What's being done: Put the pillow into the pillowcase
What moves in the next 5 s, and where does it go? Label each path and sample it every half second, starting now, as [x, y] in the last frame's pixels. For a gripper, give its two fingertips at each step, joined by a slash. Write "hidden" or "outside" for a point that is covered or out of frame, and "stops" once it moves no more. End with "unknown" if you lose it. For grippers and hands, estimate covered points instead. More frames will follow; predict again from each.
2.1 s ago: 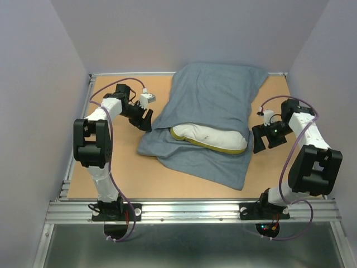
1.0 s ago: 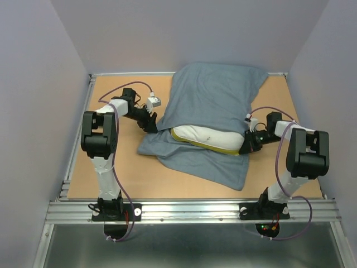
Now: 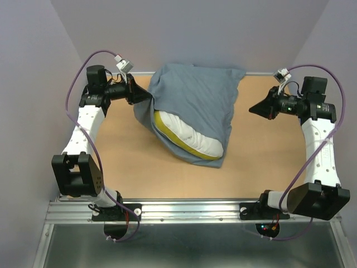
white pillow with yellow edge: [193, 116] [189, 118] [184, 118] [183, 116] [183, 116] [182, 117] [181, 117] [195, 87] [198, 59] hidden hidden
blue plaid pillowcase: [191, 110] [190, 111] [186, 110] [183, 109] [183, 109] [182, 109] [182, 110] [190, 87] [190, 71] [195, 79] [196, 58]
robot's left gripper: [152, 95]/[152, 95] [151, 102]/[151, 102] [150, 127]/[150, 127] [151, 128]/[151, 128] [152, 128]/[152, 128] [152, 128]/[152, 128] [152, 129]/[152, 129] [146, 84]/[146, 84] [110, 15]/[110, 15] outside [98, 8]/[98, 8]
robot's right gripper: [249, 109]/[249, 109] [240, 140]/[245, 140] [211, 143]/[216, 145] [217, 125]/[226, 124] [222, 155]/[230, 149] [210, 157]/[213, 151] [213, 156]/[213, 156] [233, 101]/[233, 101] [299, 18]/[299, 18] outside outside

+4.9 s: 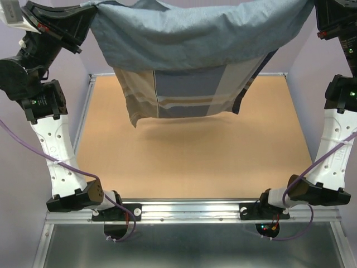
blue plaid pillowcase: [195, 55] [202, 67] [211, 39] [185, 118] [167, 140] [168, 142] [178, 140] [189, 138] [196, 136] stops
robot's left gripper: [93, 4]/[93, 4] [131, 2]/[131, 2] outside [126, 102]/[126, 102] [98, 114]/[109, 116] [142, 127]/[148, 129] [163, 112]/[170, 115] [156, 112]/[166, 116] [127, 128]/[138, 126] stops
robot's right gripper: outside outside outside [254, 131]/[256, 127] [239, 130]/[245, 118] [213, 111]/[223, 102] [215, 124]/[224, 116] [229, 128]/[241, 118] [180, 118]/[194, 107] [159, 136]/[169, 121] [172, 133]/[177, 127]

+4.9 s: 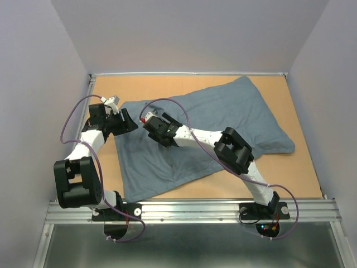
white pillow with yellow edge: hidden [222, 127] [225, 126] [228, 125] [227, 126] [227, 126] [228, 126] [229, 127] [230, 126] [233, 121] [236, 121]
blue plaid pillowcase: [197, 136] [199, 133] [202, 133] [202, 132] [202, 132] [202, 132] [203, 133] [205, 134] [209, 133] [220, 125] [226, 124]
robot's left gripper: [128, 129]/[138, 126] [128, 131]/[134, 129] [162, 127]/[167, 129] [167, 130]/[176, 132] [153, 127]/[162, 127] [158, 126]/[168, 127] [162, 127]/[172, 127] [159, 126]/[159, 126] [169, 112]/[169, 112] [174, 121]/[174, 121] [179, 105]/[179, 105]
robot's right gripper: [169, 136]/[178, 124] [177, 119]/[178, 119] [176, 124]/[177, 124] [181, 120]/[182, 120] [179, 125]/[180, 125] [180, 124]/[181, 124] [180, 123]/[181, 123] [183, 129]/[184, 129] [182, 128]/[183, 128] [190, 111]/[191, 111] [194, 115]/[195, 115]

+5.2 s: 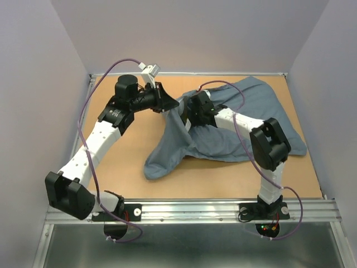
blue plaid pillowcase: [227, 125] [215, 137] [216, 131] [216, 123] [215, 119] [215, 118] [215, 118] [215, 118] [215, 107] [212, 99] [204, 114]
robot's left gripper: [179, 103]/[179, 103] [186, 113]/[186, 113] [195, 103]/[197, 103] [157, 87]/[171, 98] [144, 138]/[151, 152] [140, 132]/[149, 147] [140, 132]/[149, 147] [144, 137]/[151, 150] [147, 117]/[147, 117] [123, 76]/[123, 76] [127, 64]/[127, 64]
robot's right gripper: [191, 121]/[192, 121] [190, 123]/[203, 118] [237, 124]/[253, 116] [217, 134]/[230, 127] [230, 135]/[244, 122] [263, 167]/[274, 152] [275, 161]/[288, 147] [281, 156]/[283, 154] [289, 125]/[289, 125] [316, 73]/[316, 73] [291, 76]/[291, 76]

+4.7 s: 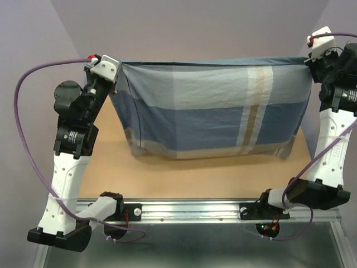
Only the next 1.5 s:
blue plaid pillowcase: [210, 107] [198, 120] [194, 124] [194, 124]
robot's left gripper: [114, 60]/[114, 60] [130, 57]/[139, 61] [107, 63]/[127, 69] [123, 110]/[141, 115]
robot's right gripper: [320, 62]/[320, 62] [260, 88]/[276, 82] [276, 88]/[296, 83] [247, 123]/[262, 123]

